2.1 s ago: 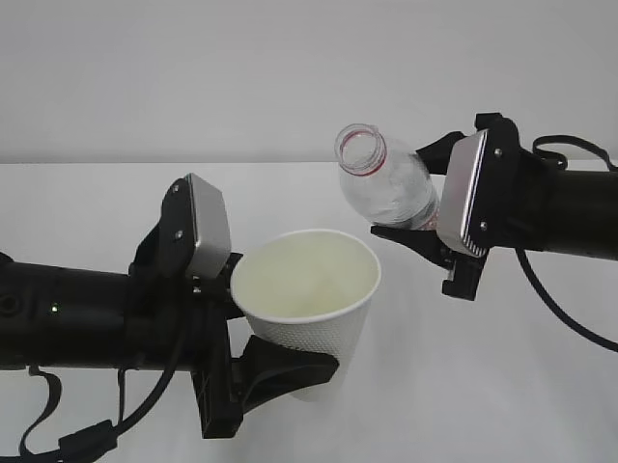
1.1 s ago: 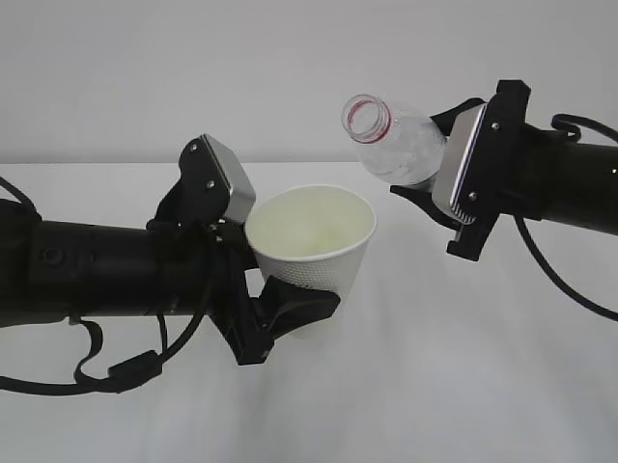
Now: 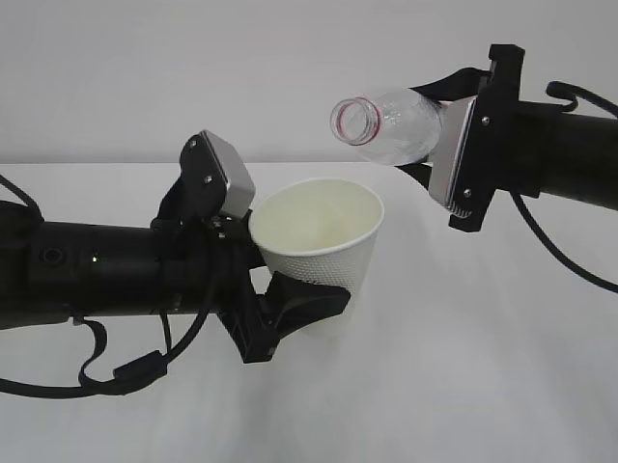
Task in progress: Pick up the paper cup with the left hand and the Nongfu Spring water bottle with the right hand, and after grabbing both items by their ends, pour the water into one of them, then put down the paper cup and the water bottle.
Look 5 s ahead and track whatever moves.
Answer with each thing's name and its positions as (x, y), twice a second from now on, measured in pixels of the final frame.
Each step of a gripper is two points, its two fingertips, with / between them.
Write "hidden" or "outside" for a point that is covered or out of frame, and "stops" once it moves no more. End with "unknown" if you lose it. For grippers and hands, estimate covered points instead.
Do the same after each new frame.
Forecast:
clear water bottle with red label: (396, 126) (395, 124) (396, 120) (397, 117) (398, 118) (400, 117) (401, 114) (401, 113) (400, 112) stops
robot's right gripper: (397, 156)/(409, 99) (393, 148)/(404, 89) (396, 144)/(406, 85) (394, 136)/(404, 77) (397, 131)/(406, 72) (402, 127)/(408, 69) (403, 124)/(409, 66) (402, 120)/(408, 62) stops

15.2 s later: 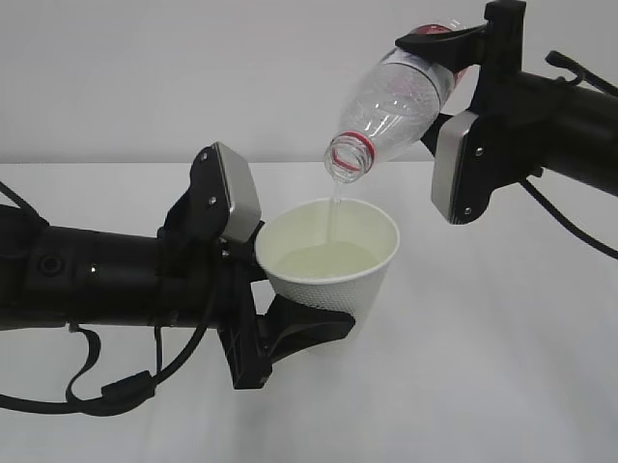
clear water bottle with red label: (397, 100) (396, 99) (396, 98) (396, 97) (397, 94) (398, 92) (398, 86) (402, 77) (408, 68) (411, 60) (417, 55)
robot's right gripper: (400, 106)/(405, 47) (400, 105)/(405, 46) (399, 103)/(405, 44) (399, 102)/(405, 42) (398, 101)/(405, 41) (397, 102)/(406, 41) (395, 104)/(409, 42) (392, 104)/(413, 42) (392, 104)/(415, 55) (391, 102)/(417, 57) (389, 100)/(418, 60)

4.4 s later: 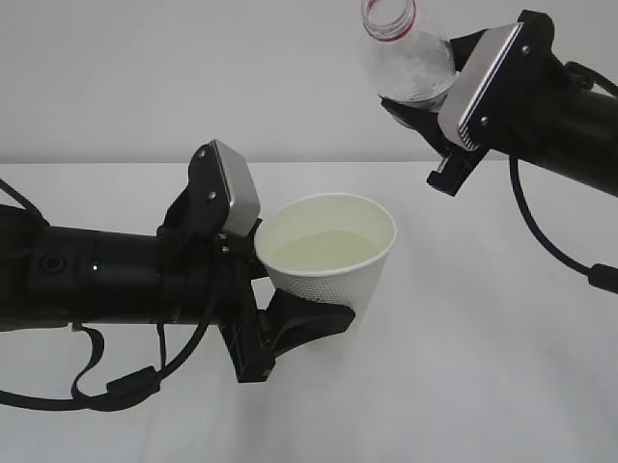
white paper cup: (325, 268) (325, 268) (325, 268) (325, 268) (325, 268) (325, 268) (325, 268) (325, 268) (325, 268) (317, 246) (307, 223)
clear water bottle with red label: (410, 61) (416, 56) (422, 54) (429, 54) (451, 58) (482, 74) (519, 109) (541, 134) (547, 159) stops
robot's left gripper: (328, 270)/(349, 316) (328, 270)/(349, 316) (328, 270)/(349, 316) (328, 270)/(349, 316) (328, 270)/(349, 316) (328, 270)/(349, 316) (328, 269)/(349, 316) (327, 270)/(348, 316) (327, 270)/(348, 316) (324, 262)/(347, 304) (313, 238)/(340, 275)
robot's right gripper: (391, 103)/(416, 57) (389, 101)/(418, 59) (388, 98)/(419, 62) (394, 89)/(427, 60) (417, 98)/(452, 77) (447, 98)/(486, 87) (484, 135)/(525, 129) (502, 166)/(545, 159) (506, 187)/(548, 180) stops

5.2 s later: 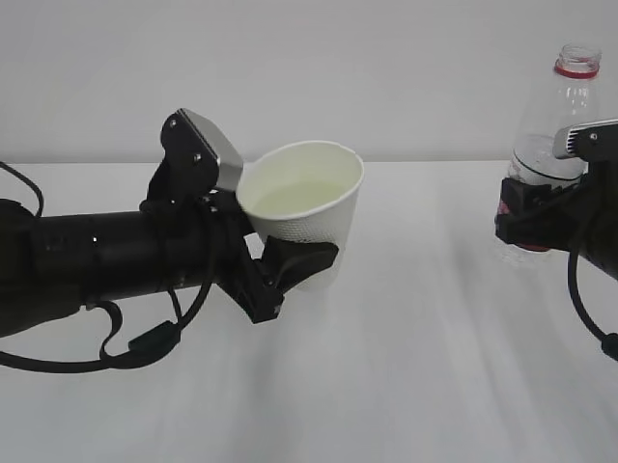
white paper cup: (302, 211) (263, 188) (224, 165) (181, 149) (131, 137) (74, 134) (25, 149) (29, 171) (47, 193) (54, 199) (51, 198)
robot's left gripper: (304, 220)/(334, 254) (286, 197)/(319, 226) (233, 173)/(268, 193) (189, 159)/(224, 175) (141, 147)/(178, 158) (77, 143)/(116, 146) (23, 152)/(64, 151) (42, 189)/(81, 188) (53, 197)/(91, 198) (57, 209)/(94, 210) (51, 208)/(94, 208)

